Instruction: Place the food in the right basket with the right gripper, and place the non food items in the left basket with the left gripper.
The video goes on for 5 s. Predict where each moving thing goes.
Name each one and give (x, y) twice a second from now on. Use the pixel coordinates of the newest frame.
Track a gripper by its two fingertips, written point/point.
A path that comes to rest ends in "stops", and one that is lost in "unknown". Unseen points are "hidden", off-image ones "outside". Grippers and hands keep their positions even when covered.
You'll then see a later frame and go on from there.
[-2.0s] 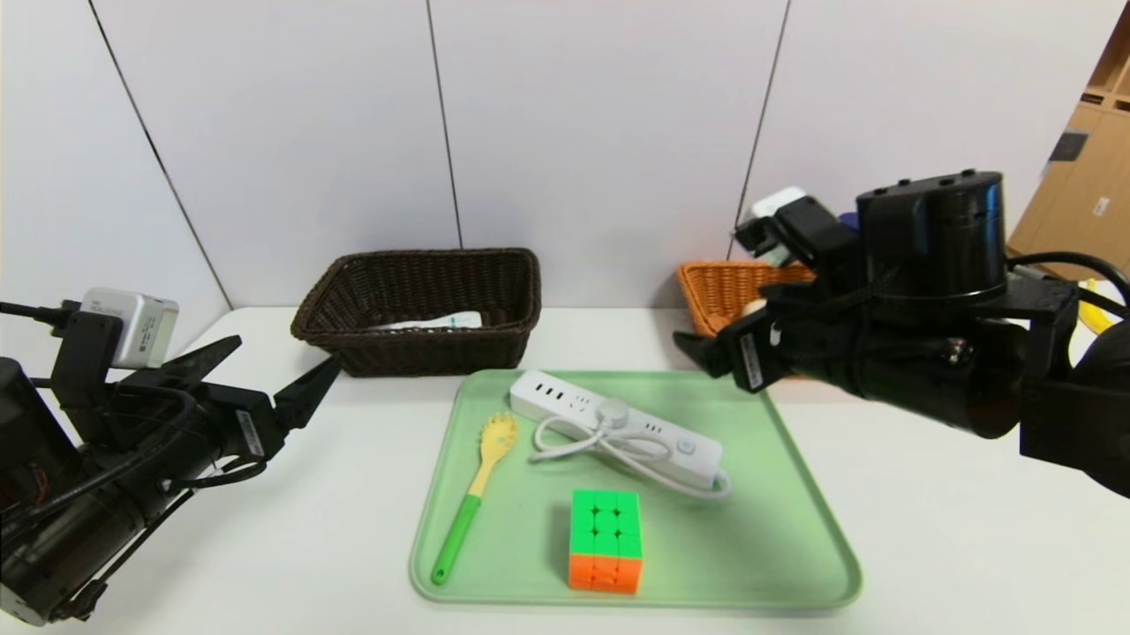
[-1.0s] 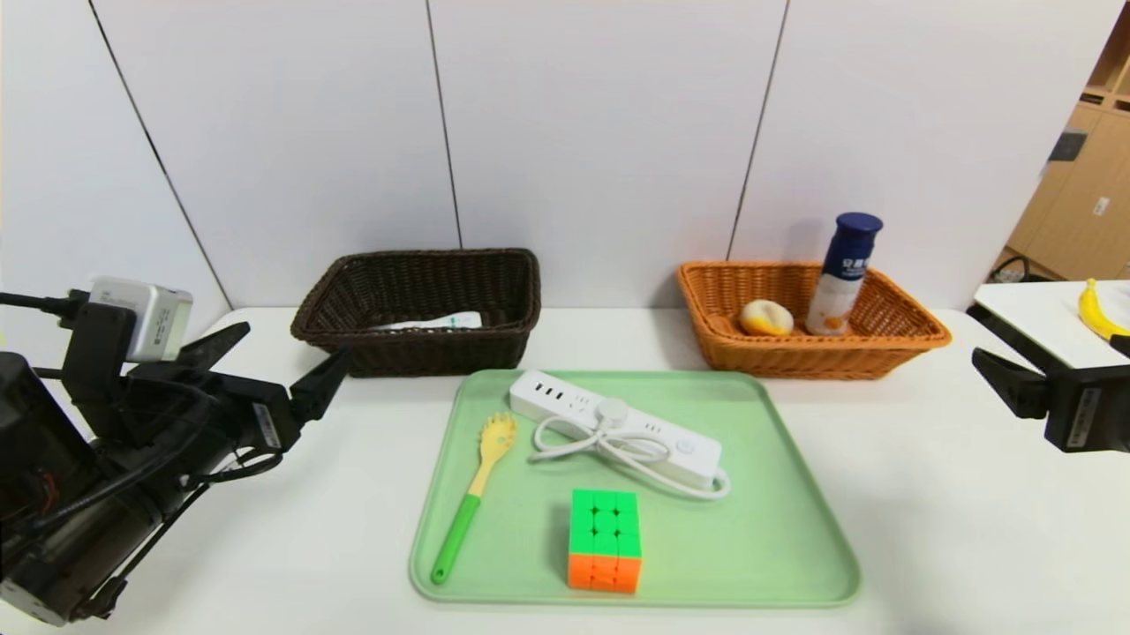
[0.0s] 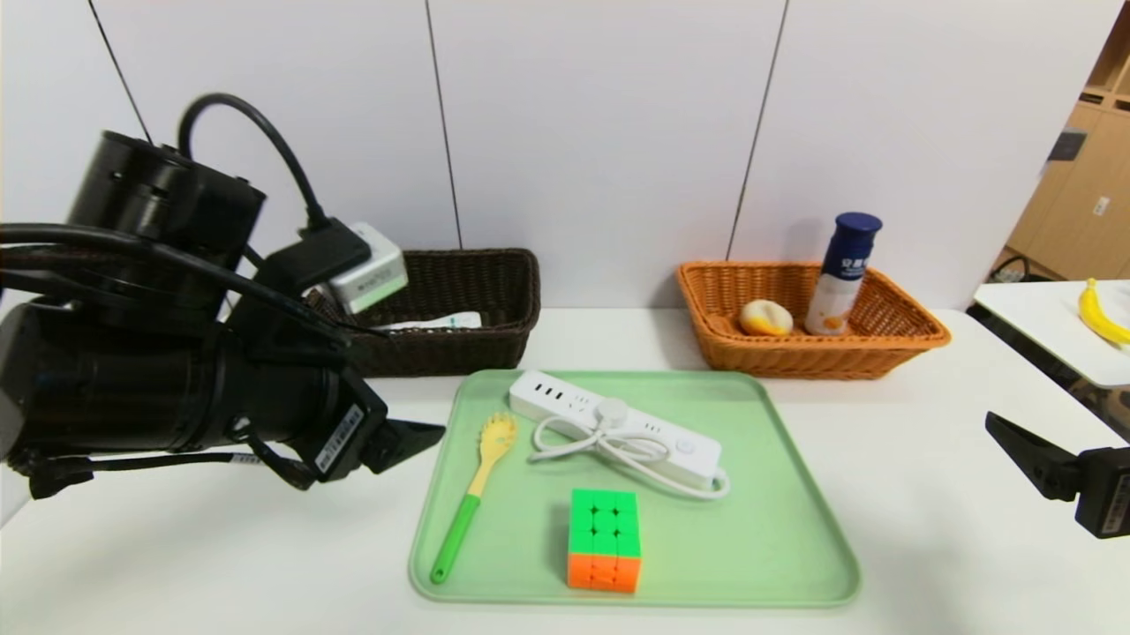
robot's left gripper: (365, 350)/(436, 419) (442, 439)/(518, 499) (469, 442)/(540, 490) (456, 445)/(525, 486) (458, 448)/(525, 491) (445, 462)/(513, 510) (441, 480)/(510, 533) (445, 488)/(508, 538) (458, 502)/(491, 529) (463, 506)/(493, 531) (469, 508)/(499, 533)
robot's right gripper: (999, 423)/(1126, 405) (997, 437)/(1123, 416) (995, 441)/(1121, 418) (990, 448)/(1115, 424) (983, 448)/(1104, 422) (981, 449)/(1102, 424) stops

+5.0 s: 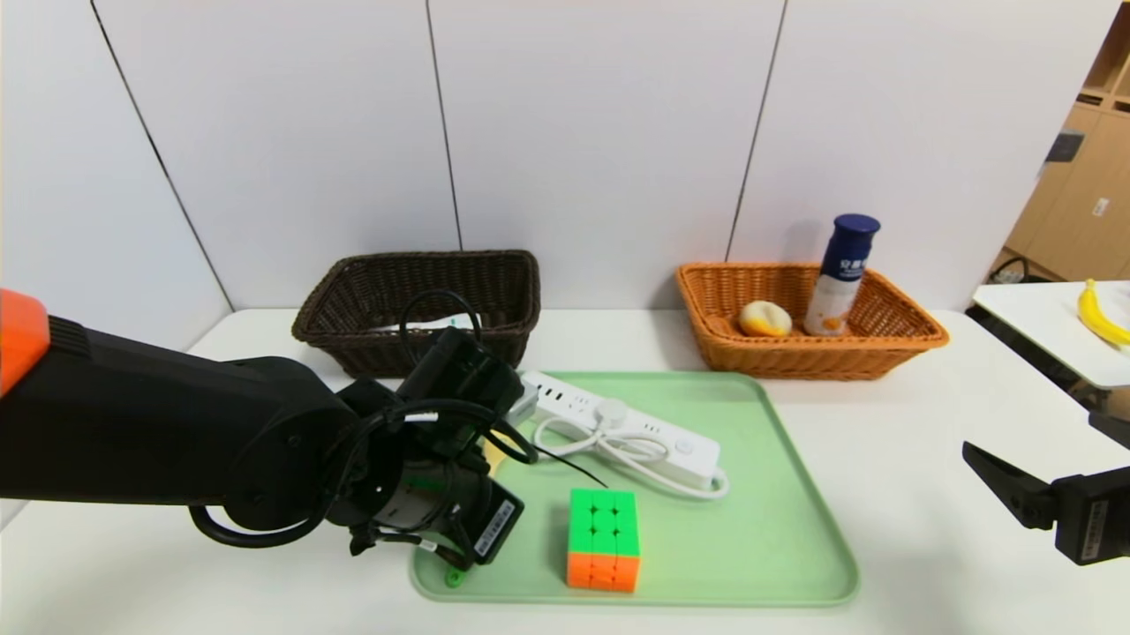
yellow pasta spoon with green handle: (480, 497) (482, 499) (493, 499) (497, 480) (495, 449) (488, 325) (455, 223) (441, 222) (437, 255) (430, 302) (433, 314)
white power strip: (618, 436) (618, 436) (639, 435) (653, 435) stops
robot's left gripper: (469, 508)/(499, 533) (471, 512)/(501, 538) (476, 514)/(499, 534) (475, 509)/(484, 516) (486, 472)/(495, 479) (485, 351)/(496, 355) (446, 212)/(456, 215) (434, 237)/(443, 240) (425, 261)/(438, 265) (404, 259)/(451, 274) (405, 236)/(468, 259)
robot's right gripper: (975, 454)/(1094, 428) (975, 455)/(1094, 429) (976, 458)/(1095, 432) (977, 462)/(1096, 436) (979, 465)/(1098, 439) (977, 465)/(1095, 439) (979, 473)/(1097, 447) (983, 478)/(1102, 451) stops

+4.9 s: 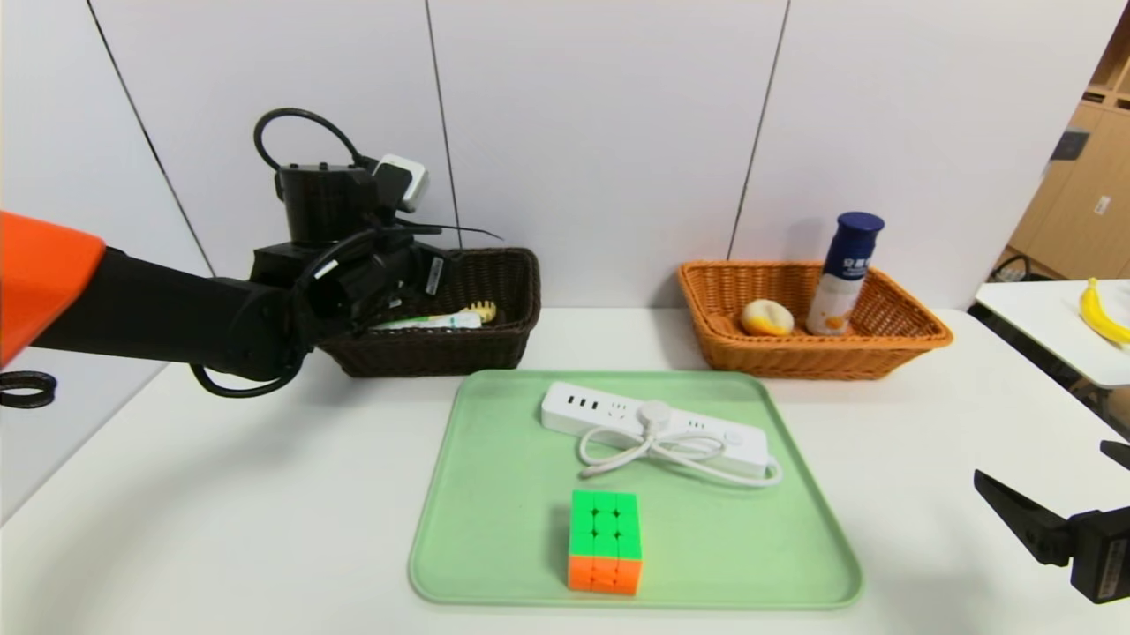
robot's left gripper: (399, 238)/(459, 258) (470, 244)/(530, 299) (486, 342)/(558, 425) (418, 417)/(533, 453) (449, 525)/(583, 559) (515, 541)/(651, 578) (539, 542)/(662, 565) (546, 539)/(658, 558) (545, 533)/(654, 549) stops
robot's right gripper: (987, 482)/(1107, 455) (1000, 481)/(1123, 455) (1013, 496)/outside (1019, 525)/outside (1030, 574)/outside (1061, 579)/outside (1067, 561)/outside (1069, 559)/outside (1070, 562)/outside stops

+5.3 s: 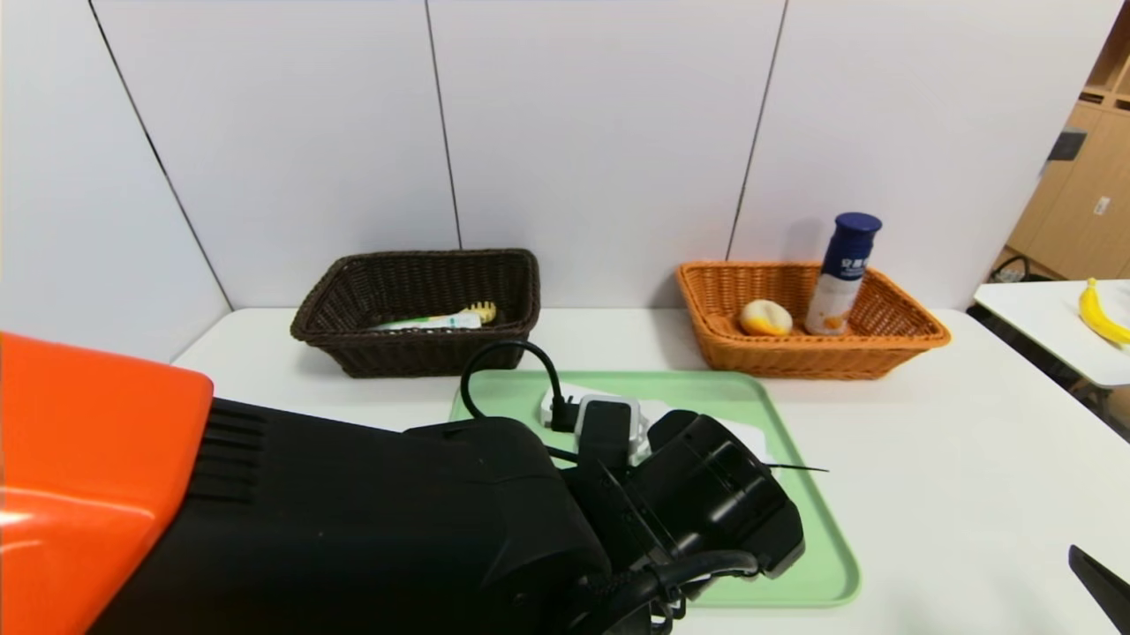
green and orange puzzle cube: hidden hidden (493, 245) (475, 253) (446, 265) (425, 285) (418, 302) (418, 302) (418, 302) hidden hidden
robot's left gripper: (577, 532)/(641, 542) (578, 524)/(639, 534) (525, 322)/(585, 329) (416, 211)/(465, 213) (406, 241)/(446, 245) (407, 272)/(448, 277) (397, 265)/(455, 272) (451, 202)/(518, 226) (525, 238)/(586, 294) (551, 267)/(639, 306) (501, 284)/(596, 291)
robot's right gripper: (1078, 562)/outside (1078, 563)/outside (1072, 569)/outside (1061, 586)/outside (1060, 591)/outside (1060, 592)/outside (1063, 590)/outside (1067, 590)/outside (1073, 592)/outside (1064, 537)/outside (1058, 525)/outside

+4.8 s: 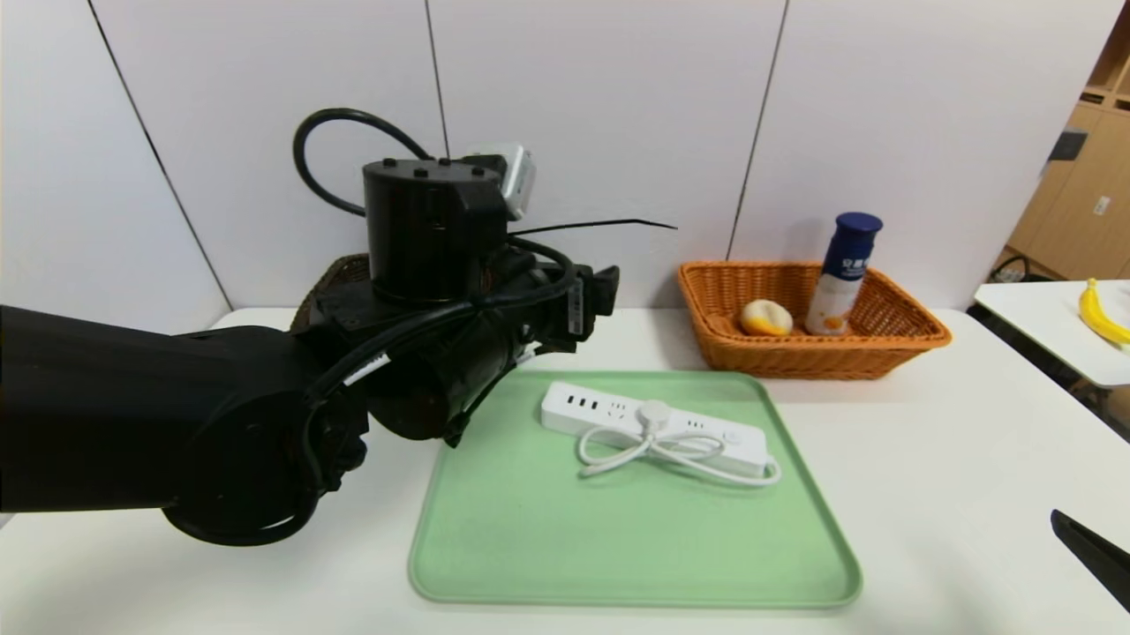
robot's left gripper: (513, 266)/(609, 273) (520, 286)/(613, 313) (546, 321)/(618, 383) (551, 350)/(584, 440) (581, 357)/(605, 451) (604, 387)/(628, 484) (605, 380)/(635, 466) (604, 393)/(632, 480) (608, 390)/(636, 476) (602, 401)/(628, 489) (609, 432)/(618, 466)
robot's right gripper: (1060, 524)/outside (1059, 526)/outside (1071, 525)/outside (1082, 525)/outside (1086, 537)/outside stops

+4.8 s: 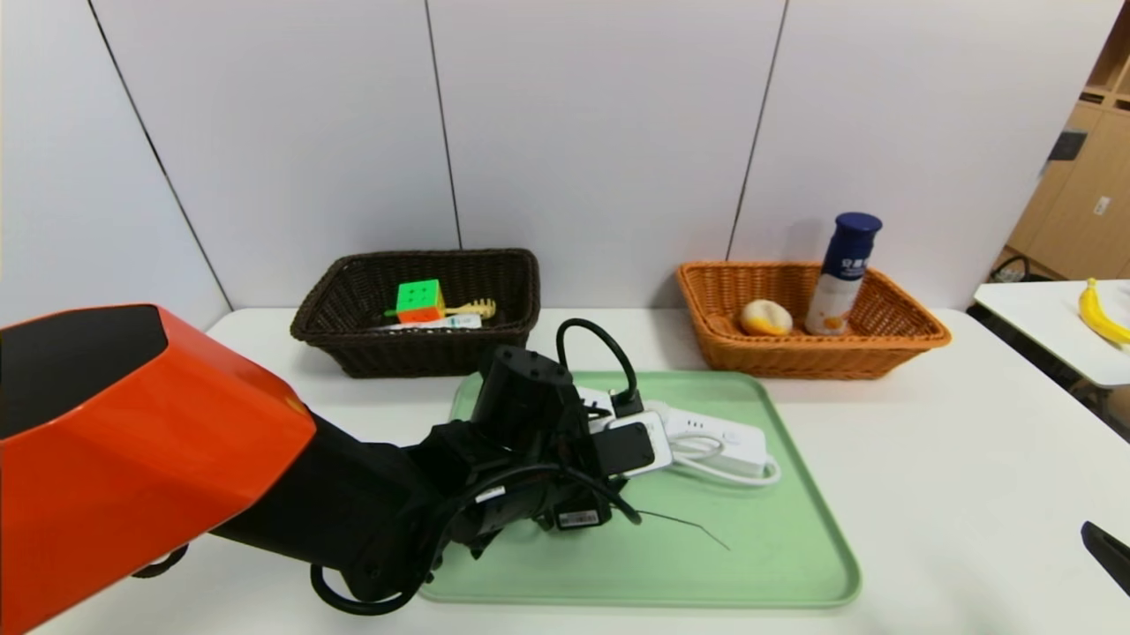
white power strip: (655, 434) (657, 428) (657, 421) (655, 338) (570, 279) (463, 229) (441, 253) (425, 282) (426, 289) (429, 294) (431, 298)
robot's left gripper: (606, 422)/(621, 476) (612, 445)/(614, 450) (616, 425)/(617, 429) (627, 317)/(631, 321) (589, 245)/(593, 248) (439, 199)/(443, 201) (400, 236)/(404, 238) (406, 252)/(410, 254) (408, 252)/(411, 254) (398, 247)/(419, 256) (382, 224)/(433, 244)
robot's right gripper: (1091, 538)/outside (1093, 541)/outside (1091, 542)/outside (1079, 556)/outside (1079, 557)/outside (1075, 561)/outside (1074, 561)/outside (1077, 559)/outside (1080, 556)/outside (1081, 549)/outside (1083, 508)/outside

